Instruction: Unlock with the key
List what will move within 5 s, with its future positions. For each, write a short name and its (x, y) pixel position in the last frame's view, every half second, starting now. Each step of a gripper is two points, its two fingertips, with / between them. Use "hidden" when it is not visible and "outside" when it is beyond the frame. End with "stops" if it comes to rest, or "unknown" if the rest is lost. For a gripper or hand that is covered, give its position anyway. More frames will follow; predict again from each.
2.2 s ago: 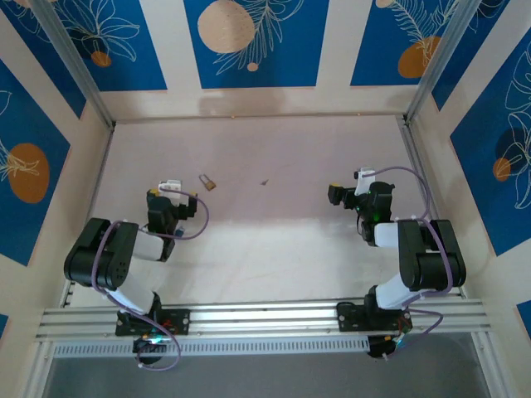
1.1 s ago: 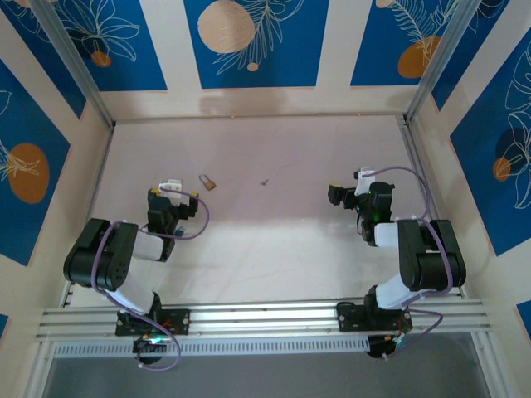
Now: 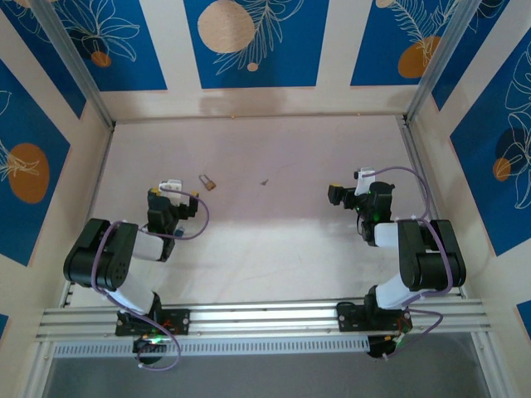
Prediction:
robot's left gripper: (161, 189)/(190, 192) (162, 189)/(190, 192) (162, 189)/(191, 192) (162, 189)/(191, 192) (162, 189)/(191, 192) (161, 190)/(190, 192) (157, 189)/(186, 191) (127, 143)/(162, 138) (144, 146)/(173, 136) (170, 165)/(191, 153) (196, 181)/(215, 170)
robot's right gripper: (334, 184)/(360, 182) (334, 184)/(360, 182) (334, 184)/(360, 182) (334, 184)/(360, 182) (334, 184)/(360, 182) (334, 184)/(360, 182) (334, 184)/(361, 183) (347, 124)/(377, 131) (357, 163)/(372, 179) (335, 175)/(353, 187) (329, 188)/(347, 200)

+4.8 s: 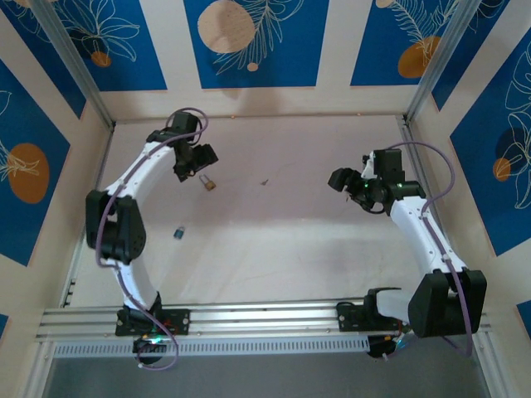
brass padlock: (207, 182) (207, 182) (207, 182) (207, 182) (207, 184) (205, 185) (204, 195) hidden hidden hidden hidden
robot's left gripper: (191, 174)/(211, 162) (201, 183)/(217, 174) (205, 189)/(217, 182) (205, 191)/(215, 185) (204, 191)/(213, 186) (204, 191)/(212, 187) (202, 197)/(208, 194) (218, 226)/(226, 223) (230, 234)/(241, 230) (234, 233)/(251, 227) (242, 232)/(260, 226)
robot's right gripper: (332, 182)/(350, 194) (322, 194)/(340, 205) (321, 193)/(339, 204) (321, 194)/(339, 204) (321, 194)/(339, 205) (321, 194)/(339, 204) (321, 194)/(339, 205) (321, 200)/(339, 211) (323, 200)/(342, 211) (327, 196)/(346, 207) (331, 194)/(350, 206)

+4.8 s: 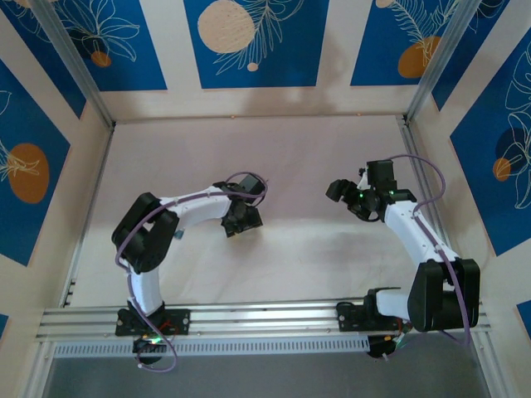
robot's left gripper: (239, 232)/(256, 226) (247, 232)/(265, 226) (247, 193)/(274, 193) (236, 166)/(266, 173) (216, 167)/(247, 174) (215, 164)/(246, 170) (222, 169)/(252, 176) (225, 173)/(254, 180) stops
robot's right gripper: (330, 194)/(349, 206) (334, 191)/(353, 204) (343, 178)/(358, 185) (341, 186)/(356, 192) (341, 167)/(356, 174) (340, 175)/(352, 181) (344, 188)/(354, 192) (346, 188)/(355, 191) (347, 189)/(353, 190) (346, 192)/(352, 194) (348, 193)/(350, 194)

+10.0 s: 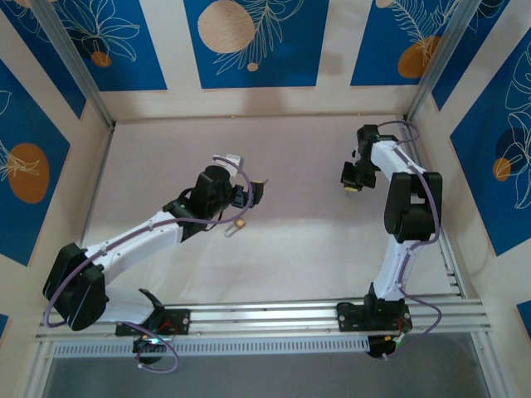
small key with ring: (348, 191) (327, 189) (306, 188) (287, 187) (277, 189) stops
robot's left gripper: (229, 176)/(258, 183) (234, 173)/(262, 183) (249, 186)/(270, 206) (267, 185)/(280, 203) (273, 188)/(281, 201) (276, 193)/(280, 199) (277, 194)/(279, 197) stops
robot's right gripper: (348, 188)/(349, 188) (332, 179)/(333, 179) (303, 179)/(304, 179) (285, 182)/(285, 182) (276, 183)/(276, 183) (275, 184)/(275, 184) (277, 187)/(278, 187) stops

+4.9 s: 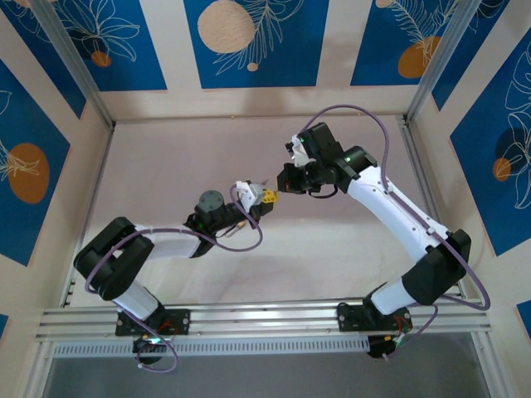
small key with ring: (277, 193) (276, 191) (276, 189) (273, 188) (270, 187) (267, 185) (269, 181) (270, 177) stops
robot's left gripper: (278, 196)/(278, 196) (278, 199)/(278, 199) (276, 195)/(276, 195) (269, 176)/(269, 176) (265, 192)/(265, 192) (265, 192)/(265, 192) (267, 183)/(267, 183) (267, 181)/(267, 181) stops
robot's right gripper: (279, 186)/(280, 186) (286, 189)/(286, 189) (287, 181)/(298, 182) (282, 176)/(291, 177) (277, 180)/(282, 179) (274, 183)/(279, 182) (275, 180)/(281, 180) (279, 175)/(284, 176) (275, 178)/(279, 179) (273, 172)/(276, 173) (272, 168)/(273, 168)

